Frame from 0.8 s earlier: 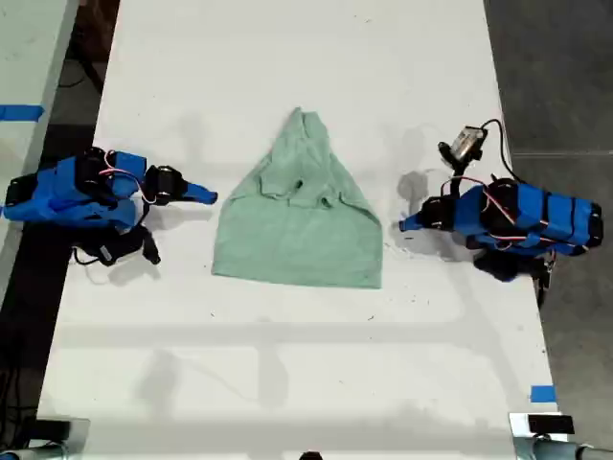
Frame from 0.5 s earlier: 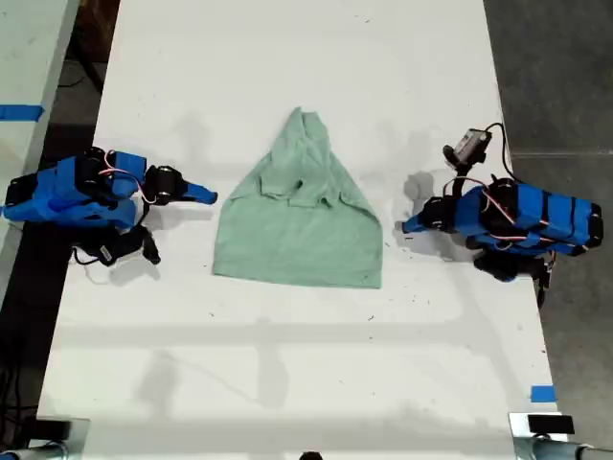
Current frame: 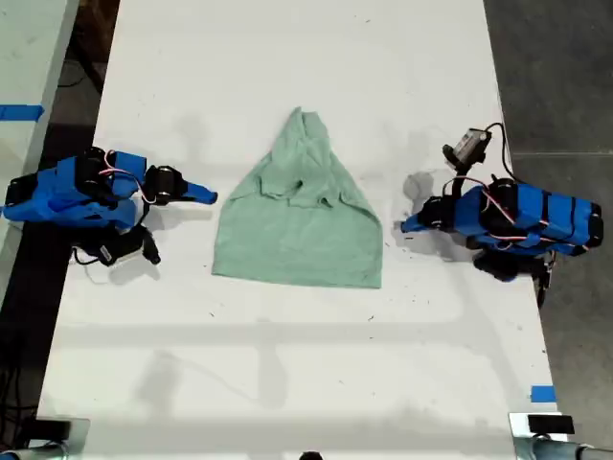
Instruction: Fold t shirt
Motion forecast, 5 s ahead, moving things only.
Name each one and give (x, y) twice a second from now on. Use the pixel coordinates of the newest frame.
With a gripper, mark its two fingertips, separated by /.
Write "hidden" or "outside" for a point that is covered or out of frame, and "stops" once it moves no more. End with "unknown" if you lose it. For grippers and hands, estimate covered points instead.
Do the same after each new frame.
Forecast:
robot's right gripper: (405, 227)/(406, 227) (399, 235)/(412, 238) (385, 240)/(400, 240) (386, 238)/(388, 238) (335, 240)/(336, 240) (317, 242)/(331, 239) (378, 229)/(379, 229) (398, 236)/(399, 236) (402, 237)/(403, 237) stops

